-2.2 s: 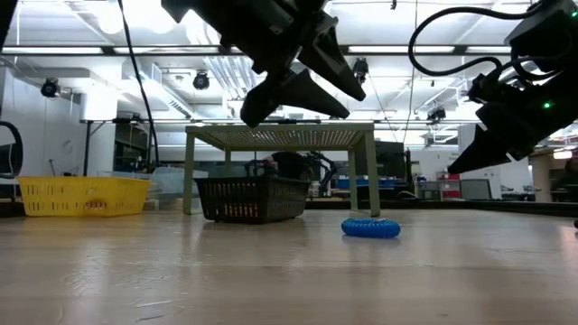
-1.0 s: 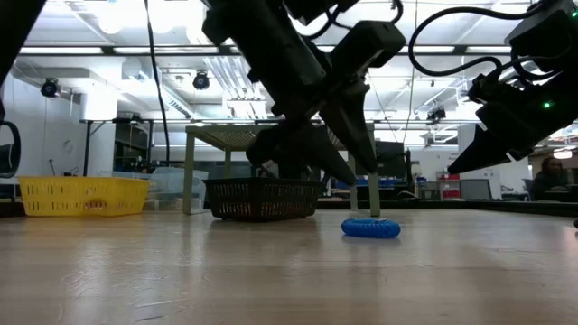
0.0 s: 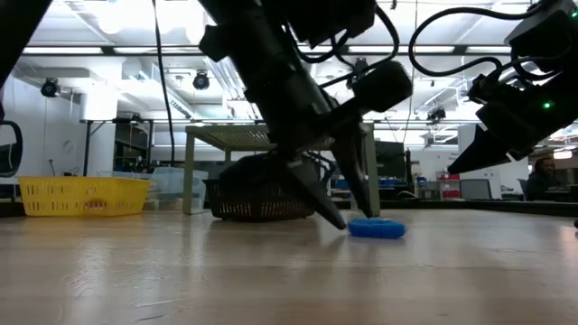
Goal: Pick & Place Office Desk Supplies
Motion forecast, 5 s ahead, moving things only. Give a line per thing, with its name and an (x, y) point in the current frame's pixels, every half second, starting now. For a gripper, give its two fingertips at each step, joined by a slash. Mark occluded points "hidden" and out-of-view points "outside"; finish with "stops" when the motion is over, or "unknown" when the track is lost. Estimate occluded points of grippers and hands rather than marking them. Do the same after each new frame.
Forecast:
blue coiled wristband keyring: (376, 228) (383, 229) (391, 228) (393, 227) (393, 229) (393, 229) (398, 230) (398, 230) (395, 229) (387, 227) (369, 150)
robot's left gripper: (342, 224)/(366, 213) (353, 226)/(377, 215) (363, 221)/(367, 219) (360, 222)/(361, 222) (322, 224)/(322, 224) (360, 197)/(385, 182) (355, 229)/(386, 213) (363, 234)/(384, 223) (362, 234)/(373, 229) (360, 231)/(366, 228) (360, 130)/(364, 127)

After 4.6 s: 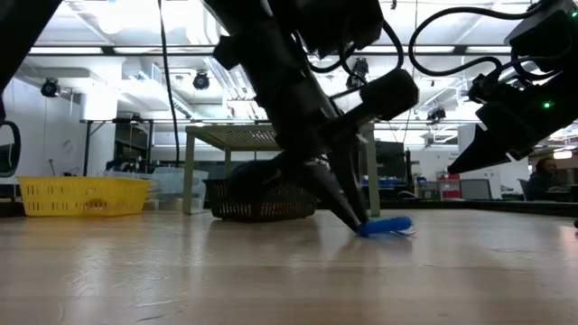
blue coiled wristband keyring: (386, 227) (365, 131) (256, 125) (147, 149) hidden hidden hidden hidden hidden hidden hidden
robot's left gripper: (357, 223)/(363, 221) (347, 117)/(351, 114) (243, 109)/(246, 108) (141, 132)/(145, 131) (96, 122)/(100, 121) (104, 144)/(108, 143) (117, 145)/(121, 144) (165, 124)/(181, 114) (240, 37)/(247, 21) (263, 41)/(271, 26) (261, 29)/(266, 15)

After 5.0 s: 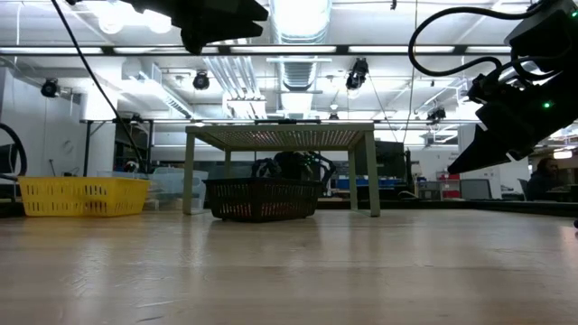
robot's left gripper: (261, 29)/(266, 15) (232, 1)/outside outside (173, 21)/(169, 7) (172, 26)/(167, 14) stops
robot's right gripper: (449, 173)/(449, 173) (449, 173)/(449, 173) (446, 171)/(446, 171) (426, 62)/(426, 62) (437, 31)/(437, 31) (452, 37)/(452, 37) (530, 159)/(530, 159) outside outside outside outside

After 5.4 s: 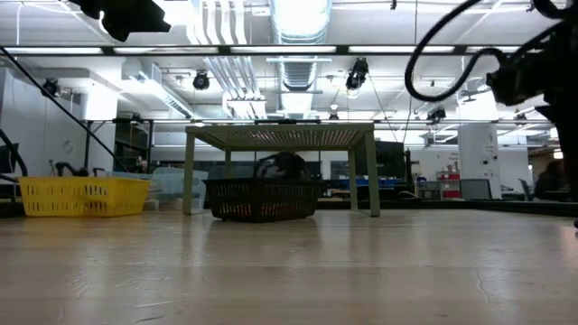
black coiled wristband keyring: (576, 224) (576, 224) (576, 224) (576, 224) (576, 225) (576, 225) (565, 218) (424, 119) (328, 23) (258, 35) (204, 40)
robot's right gripper: outside outside outside outside outside outside outside (430, 112)/(431, 113) (341, 9)/(342, 10) (270, 33)/(270, 35) (190, 47)/(191, 48)

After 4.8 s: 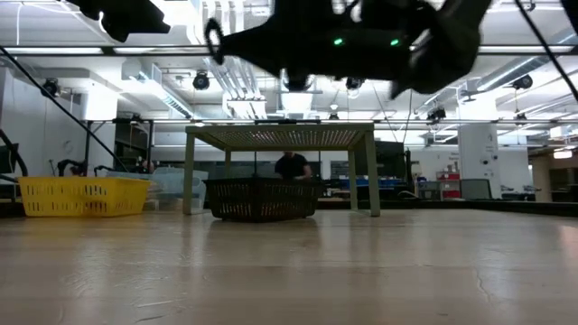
black coiled wristband keyring: (215, 41) (187, 39) (169, 33) (171, 27) (173, 29) (173, 29) (169, 29) (167, 29) stops
robot's left gripper: (170, 29)/(165, 18) (170, 31)/(164, 20) (170, 31)/(164, 20) (170, 31)/(164, 20) (170, 31)/(164, 20) (170, 31)/(164, 20) (163, 37)/(153, 24) stops
robot's right gripper: (223, 42)/(224, 43) (171, 43)/(172, 44) (173, 28)/(175, 29) (174, 21)/(175, 22) (177, 27)/(179, 28) stops

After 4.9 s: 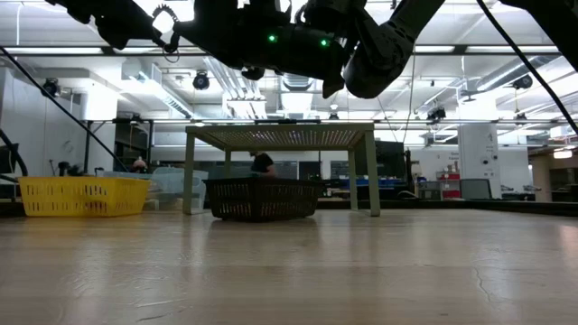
black coiled wristband keyring: (164, 29) (163, 29) (162, 28) (161, 28) (158, 38) (155, 48) (148, 63) (131, 105) (114, 141) (112, 162) (118, 176)
robot's left gripper: (162, 36)/(152, 22) (161, 32)/(156, 25) (158, 29)/(158, 28) (158, 29)/(158, 28) (158, 29)/(158, 28) (158, 29)/(158, 28) (145, 63)/(146, 62) (131, 96)/(132, 95) (111, 138)/(112, 138) (108, 159)/(109, 159) (117, 169)/(119, 169)
robot's right gripper: (177, 27)/(179, 28) (177, 27)/(179, 28) (177, 26)/(178, 27) (175, 25)/(178, 26) (171, 21)/(181, 29) (168, 19)/(183, 31) (164, 31)/(178, 41) (164, 32)/(179, 42) (163, 37)/(178, 46) stops

